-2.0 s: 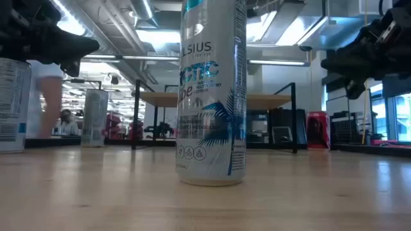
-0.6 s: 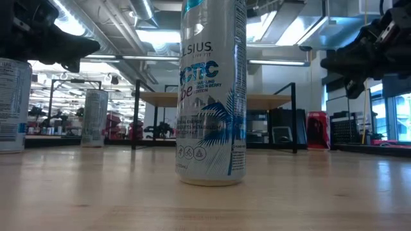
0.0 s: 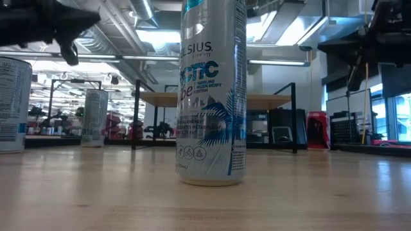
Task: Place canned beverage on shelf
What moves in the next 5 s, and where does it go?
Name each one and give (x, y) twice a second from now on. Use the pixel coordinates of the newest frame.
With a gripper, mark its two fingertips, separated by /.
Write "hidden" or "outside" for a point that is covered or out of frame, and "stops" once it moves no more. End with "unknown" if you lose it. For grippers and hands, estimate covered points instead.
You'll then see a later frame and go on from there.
silver can with teal palm print: hidden hidden hidden hidden hidden hidden hidden hidden hidden (245, 55) (256, 61)
robot's left gripper: (100, 15)/(100, 14) (99, 10)/(98, 9) (99, 13)/(99, 13) (99, 11)/(99, 10) (99, 12)/(99, 11) (99, 12)/(99, 11) (99, 12)/(99, 11) (100, 14)/(100, 13) (102, 21)/(99, 10) (101, 17)/(97, 3) (102, 22)/(99, 8)
robot's right gripper: (318, 47)/(318, 47) (312, 35)/(312, 35) (269, 25)/(269, 25) (225, 40)/(230, 46) (198, 45)/(214, 58) (192, 71)/(210, 81) (193, 89)/(211, 96) (193, 91)/(204, 95) (195, 41)/(202, 50) (238, 25)/(239, 32) (255, 39)/(254, 46)

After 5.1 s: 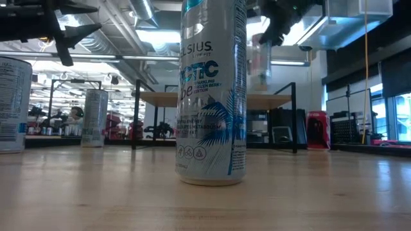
silver can with teal palm print: (260, 63) (267, 70) stops
robot's left gripper: (102, 25)/(99, 12) (102, 32)/(101, 20) (102, 32)/(101, 19) (102, 32)/(101, 19) (102, 32)/(101, 19) (103, 22)/(101, 9) outside outside outside (138, 5)/outside (108, 47)/(117, 41)
robot's right gripper: (262, 43)/(261, 50) (268, 56)/(267, 62) (268, 56)/(267, 64) (265, 52)/(265, 61) (259, 17)/(259, 29) outside outside outside outside outside (283, 4)/(285, 25)

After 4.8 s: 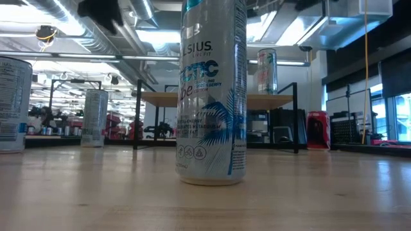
white can with pink stripe: (94, 118) (94, 118) (94, 118) (94, 118) (94, 118) (93, 115) (99, 100) (104, 68) (117, 50) (123, 70) (118, 78)
robot's left gripper: (117, 37)/(122, 29) (109, 47)/(121, 43) (97, 65)/(115, 65) (92, 85)/(110, 86) (89, 95)/(108, 96) (89, 104)/(104, 105) (97, 84)/(109, 82) (90, 52)/(99, 44) (118, 40)/(122, 25) (147, 48)/(135, 33) (138, 57)/(108, 44)
robot's right gripper: outside/(296, 12) (280, 22)/(275, 36) (274, 38)/(269, 47) (273, 44)/(271, 52) (273, 44)/(271, 52) (273, 44)/(271, 52) (265, 39)/(265, 48) (262, 22)/(262, 39) outside/(279, 10) (321, 12)/(303, 44) (309, 6)/(294, 40)

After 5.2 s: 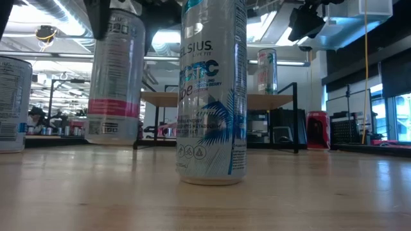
white can with pink stripe: (116, 77) (137, 78) (140, 89) (138, 95) (138, 95) (138, 95) (141, 95) (143, 95) (139, 87) (170, 91) (177, 95)
robot's left gripper: (140, 56)/(105, 40) (161, 51)/(128, 35) (158, 71)/(124, 58) (158, 51)/(125, 29) (134, 5)/outside (123, 34)/(164, 18) (126, 49)/(166, 39) (136, 56)/(157, 48) (152, 48)/(144, 38) (184, 50)/(162, 41) (197, 54)/(174, 43)
robot's right gripper: (308, 5)/(292, 39) (307, 5)/(292, 39) (306, 7)/(291, 40) (305, 7)/(291, 40) (306, 7)/(291, 41) (307, 9)/(292, 41) (308, 9)/(292, 41) (306, 10)/(291, 42) (306, 10)/(290, 41) (301, 11)/(291, 43) (300, 11)/(290, 43)

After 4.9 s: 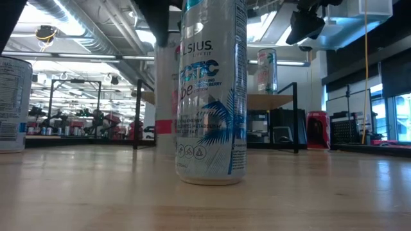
white can with pink stripe: (177, 94) (178, 99) (180, 99) (180, 99) (180, 99) (180, 99) (180, 99) (183, 99) hidden (235, 3) (239, 2)
robot's left gripper: (193, 55)/(170, 45) (199, 51)/(170, 38) (193, 28)/(178, 12) (157, 8)/outside (160, 13)/outside (177, 26)/(197, 4) (179, 53)/(194, 40) (178, 84)/(191, 74) (203, 35)/(213, 18) outside outside
robot's right gripper: (299, 11)/(290, 43) (301, 10)/(290, 42) (301, 10)/(291, 42) (303, 11)/(291, 43) (303, 11)/(291, 43) (304, 11)/(290, 42) (304, 11)/(290, 42) (304, 11)/(290, 42) outside/(284, 25) outside/(271, 10) (275, 12)/(275, 13)

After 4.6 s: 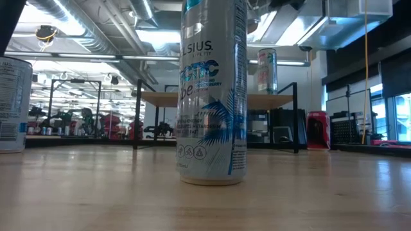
white can with pink stripe: (235, 3) (240, 1) (244, 0) (250, 3) (259, 16) (266, 19) (274, 22) (269, 27) (266, 44) (267, 58) (268, 63)
robot's left gripper: outside outside outside outside (257, 11)/outside (259, 14)/(267, 4) (269, 10)/outside (268, 11)/outside (269, 26)/(276, 18) (268, 49)/(276, 44) (270, 55)/(278, 49)
robot's right gripper: outside/(272, 6) (276, 12)/(275, 13) (270, 20)/(270, 20) (269, 24)/(269, 24) (302, 3)/(302, 3) (306, 11)/(306, 11) (294, 30)/(294, 30) (284, 40)/(284, 40) (289, 46)/(289, 46) (298, 50)/(298, 50) (297, 49)/(297, 49)

